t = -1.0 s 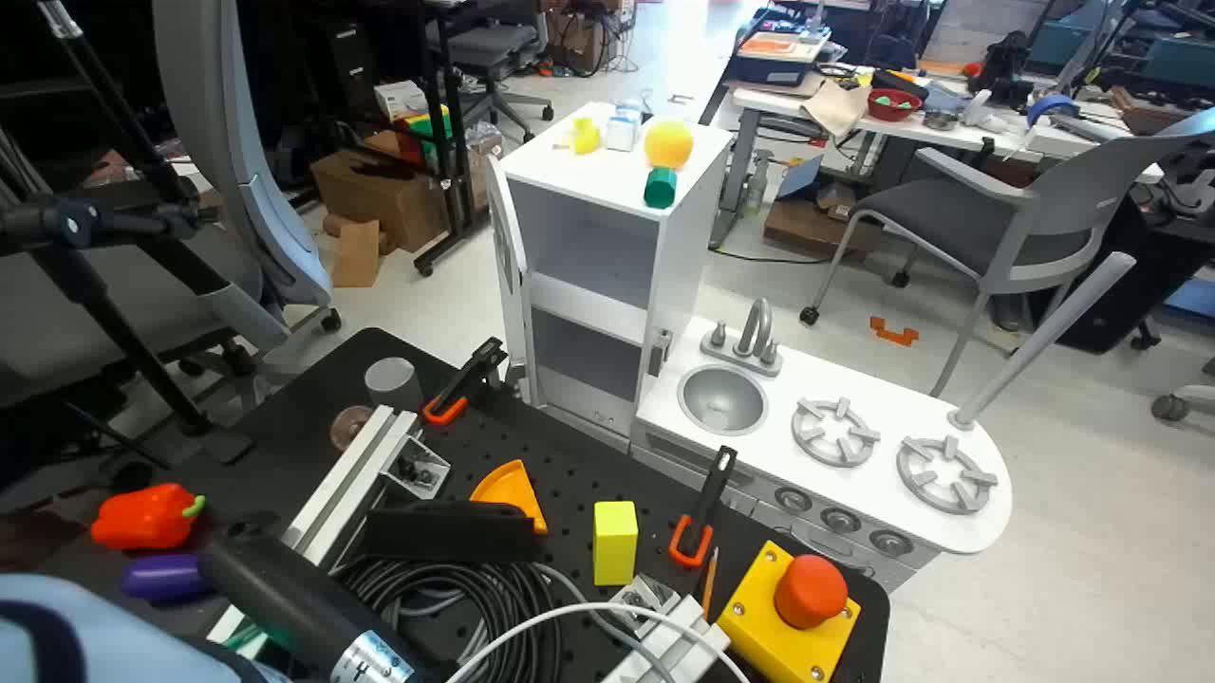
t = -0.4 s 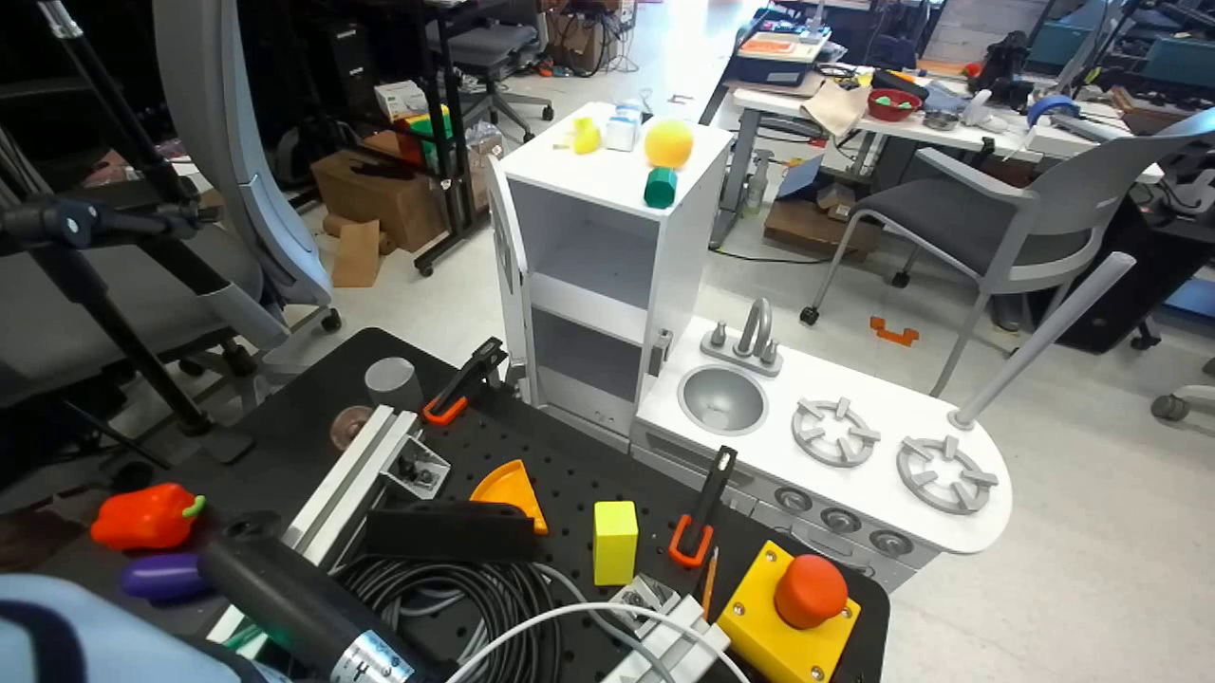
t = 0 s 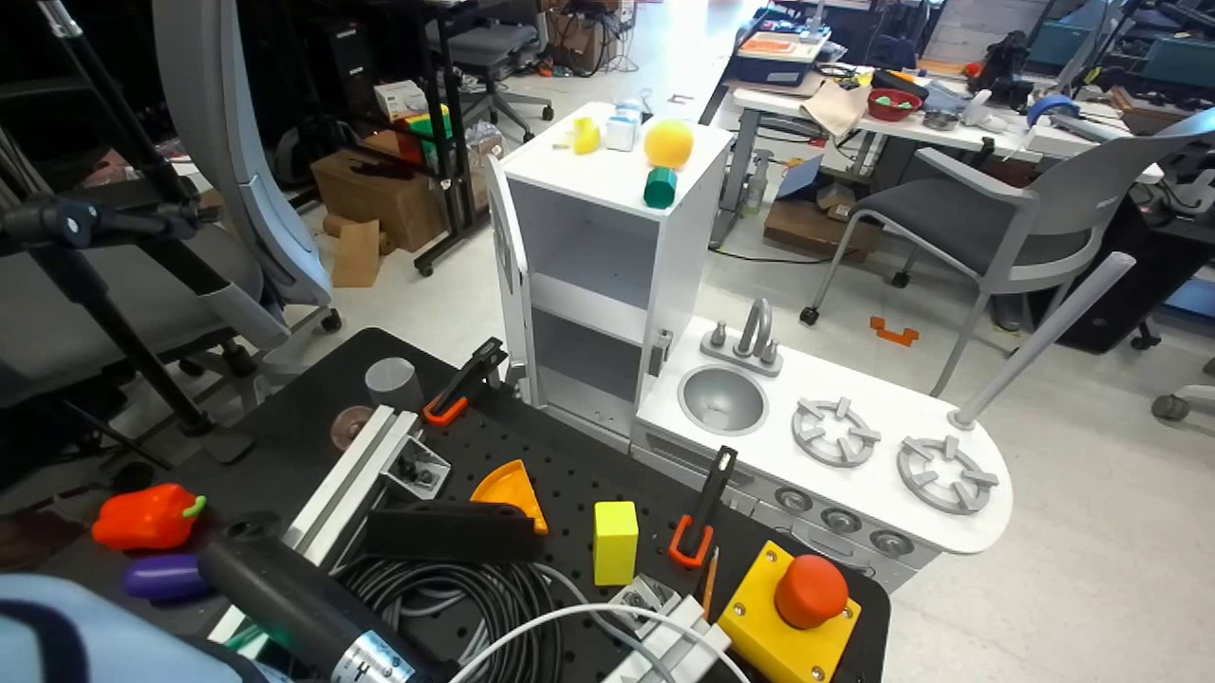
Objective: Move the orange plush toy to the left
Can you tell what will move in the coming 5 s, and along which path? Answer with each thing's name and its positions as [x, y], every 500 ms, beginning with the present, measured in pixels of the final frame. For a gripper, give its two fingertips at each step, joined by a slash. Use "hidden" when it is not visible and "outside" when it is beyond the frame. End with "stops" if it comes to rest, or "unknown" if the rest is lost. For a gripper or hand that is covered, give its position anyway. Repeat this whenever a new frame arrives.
orange plush ball: [668, 144] [668, 144] [668, 144] [668, 144] [668, 144] [668, 144] [668, 144] [668, 144] [663, 134] [634, 108] [607, 104]
gripper: outside outside [624, 12]/outside [650, 50]/[638, 22] [666, 81]/[663, 60] [671, 125]/[674, 111] [674, 143]/[677, 132] [673, 147]/[676, 139] [671, 141]/[672, 139] [645, 104]/[646, 103] [595, 99]/[595, 98]

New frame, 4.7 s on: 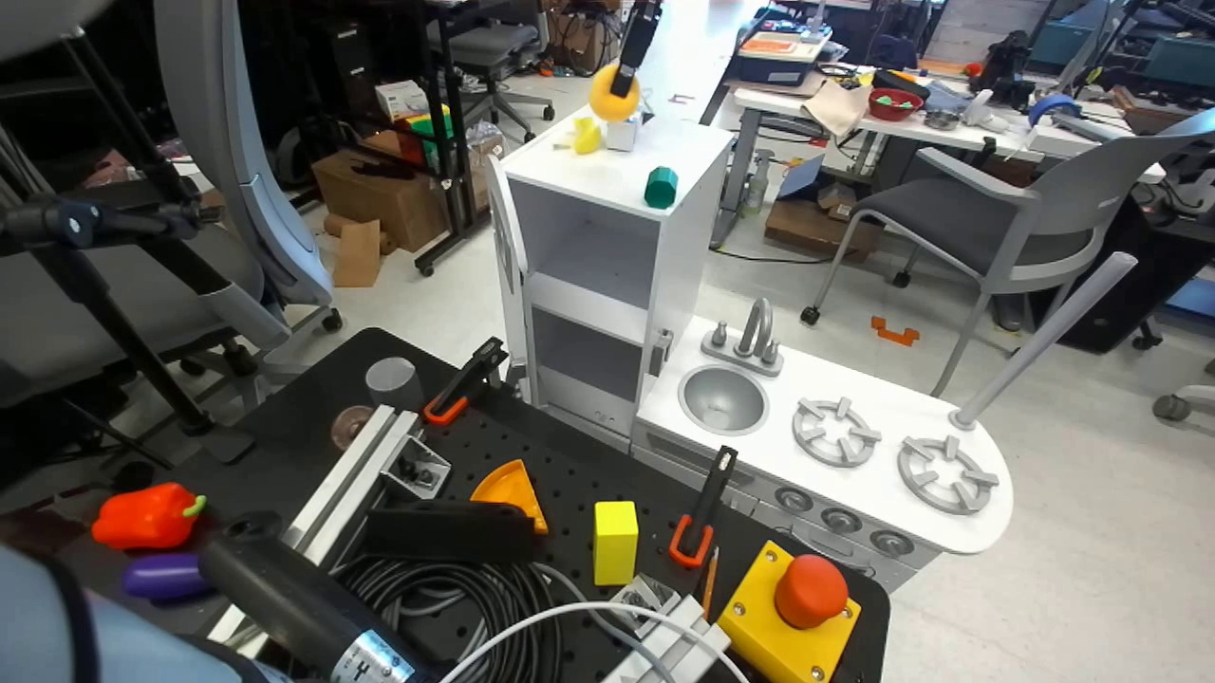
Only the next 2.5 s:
orange plush ball: [613, 93] [602, 113] [590, 133] [579, 152] stops
gripper: [619, 96]/[619, 94] [587, 104]/[586, 102] [580, 123]/[579, 123] [587, 151]/[585, 151] [589, 150]/[585, 149] [599, 112]/[591, 106]

